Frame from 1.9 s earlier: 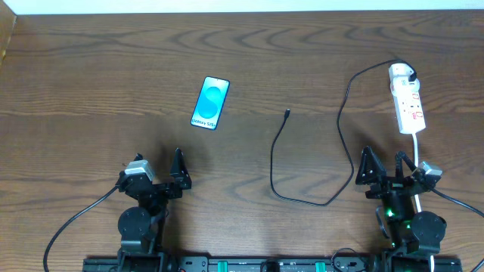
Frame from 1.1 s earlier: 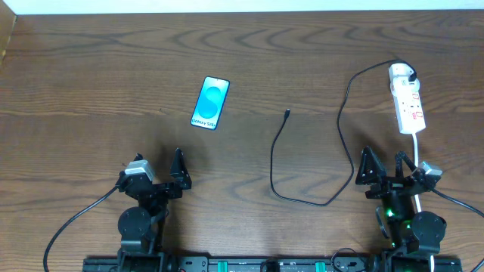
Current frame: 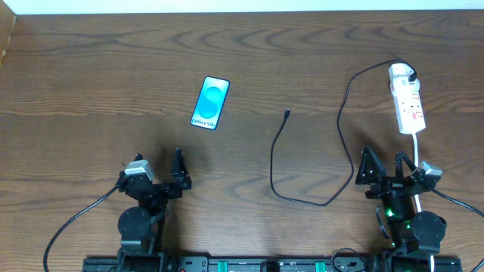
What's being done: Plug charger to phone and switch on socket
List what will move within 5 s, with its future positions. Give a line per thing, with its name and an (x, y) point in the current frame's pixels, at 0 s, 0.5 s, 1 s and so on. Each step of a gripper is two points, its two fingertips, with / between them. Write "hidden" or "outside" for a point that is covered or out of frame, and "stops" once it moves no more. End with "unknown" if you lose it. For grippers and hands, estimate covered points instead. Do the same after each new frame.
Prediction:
robot's left gripper: (141, 155)/(179, 151) (141, 155)/(179, 151) (144, 157)/(181, 153) (148, 134)/(187, 133) (163, 110)/(199, 109) (168, 85)/(205, 83) (183, 77)/(217, 77) (184, 75)/(218, 75) (193, 89)/(225, 91) (195, 101)/(226, 103) (197, 102)/(227, 105)

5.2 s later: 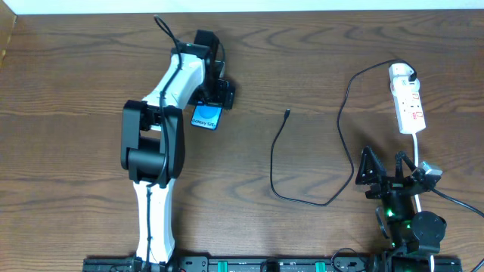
blue-screen Galaxy phone: (210, 103) (208, 104) (205, 106) (201, 108) (201, 108) (201, 108) (201, 107) (200, 105) (199, 104) (195, 102) (204, 106)
robot's left gripper: (199, 102)/(229, 107) (200, 102)/(226, 108) (195, 108)/(220, 108) (189, 112)/(214, 110) (189, 111)/(214, 108) (189, 111)/(214, 107) (189, 111)/(214, 105) (188, 108)/(213, 101) (189, 108)/(212, 102) (182, 107)/(207, 101) (195, 108)/(219, 101)

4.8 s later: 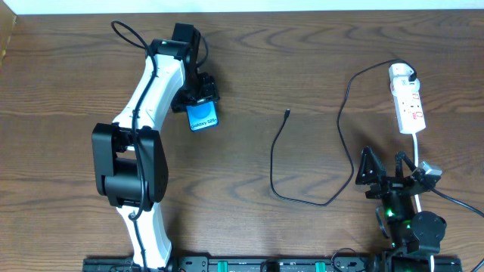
blue-screen Galaxy phone: (200, 105) (209, 108) (219, 111) (226, 110) (231, 107) (240, 104) (246, 102) stops
robot's left gripper: (189, 106)/(213, 99) (202, 111)/(225, 102) (212, 112)/(234, 102) (220, 114)/(240, 99) (227, 116)/(244, 95) (240, 115)/(252, 90) (245, 114)/(255, 87) stops
robot's right gripper: (367, 148)/(398, 152) (367, 148)/(398, 152) (367, 148)/(398, 152) (367, 148)/(398, 152) (367, 148)/(398, 152) (367, 148)/(398, 152) (367, 148)/(398, 152) (367, 148)/(398, 152) (359, 148)/(389, 149) (352, 117)/(385, 123) (352, 92)/(385, 95)

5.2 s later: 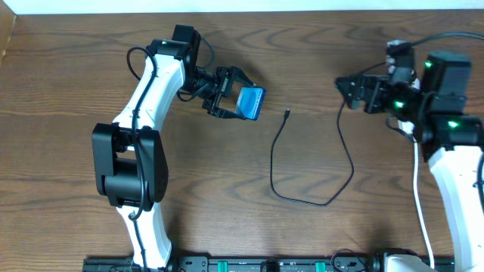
blue-screen Galaxy phone: (247, 102) (245, 102) (244, 103) (242, 103) (243, 103) (243, 103) (252, 90) (272, 57) (270, 42) (263, 39) (259, 42)
robot's left gripper: (245, 113)/(255, 87) (240, 113)/(250, 87) (241, 113)/(251, 87) (241, 113)/(251, 87) (241, 113)/(251, 87) (241, 113)/(251, 87) (242, 109)/(253, 84) (255, 72)/(264, 50) (258, 47)/(263, 22) (256, 40)/(258, 23) (257, 31)/(257, 29)
robot's right gripper: (338, 81)/(368, 80) (285, 78)/(309, 78) (258, 86)/(277, 87) (242, 101)/(257, 101) (243, 105)/(254, 106) (248, 104)/(248, 104) (256, 99)/(256, 99) (279, 61)/(279, 61) (278, 42)/(278, 42) (260, 43)/(260, 43) (261, 42)/(261, 42)

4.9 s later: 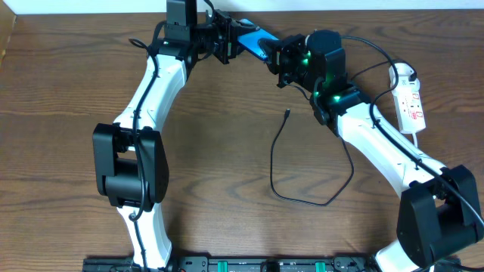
blue-screen Galaxy phone: (259, 42) (258, 42) (253, 43) (237, 42) (233, 54) (229, 65) (220, 64) stops
robot's left gripper: (256, 34)/(257, 28) (256, 31)/(257, 30) (254, 31)/(255, 30) (240, 30)/(241, 29) (244, 49)/(245, 49) (236, 54)/(236, 54) (227, 52)/(227, 52) stops
robot's right gripper: (261, 43)/(261, 43) (261, 42)/(261, 43) (261, 42)/(262, 56) (281, 59)/(296, 76) (280, 88)/(306, 96) (271, 100)/(295, 104) (262, 94)/(284, 98) (275, 105)/(289, 108) (277, 116)/(290, 118) (277, 118)/(289, 120) (281, 119)/(284, 119)

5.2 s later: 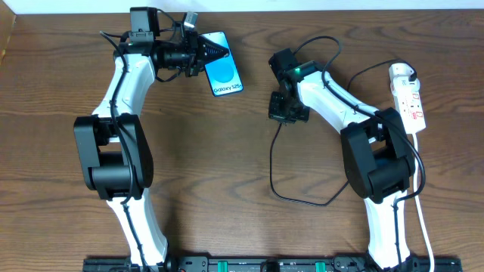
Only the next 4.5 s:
blue-screen Galaxy phone: (221, 64) (221, 64) (221, 59) (222, 45) (223, 31) (226, 27) (230, 28) (231, 28) stops
black charger cable: (340, 134) (338, 129) (336, 126) (332, 123) (329, 120) stops
robot's left gripper: (227, 53)/(227, 52) (227, 53)/(227, 52) (227, 49)/(227, 49) (226, 16)/(226, 16) (227, 8)/(227, 7) (236, 10)/(236, 9) (236, 13)/(236, 12) (238, 13)/(238, 12) stops
robot's right gripper: (283, 119)/(283, 119) (282, 112)/(282, 112) (270, 81)/(270, 81) (261, 81)/(261, 81) (252, 76)/(252, 76) (249, 77)/(249, 77) stops

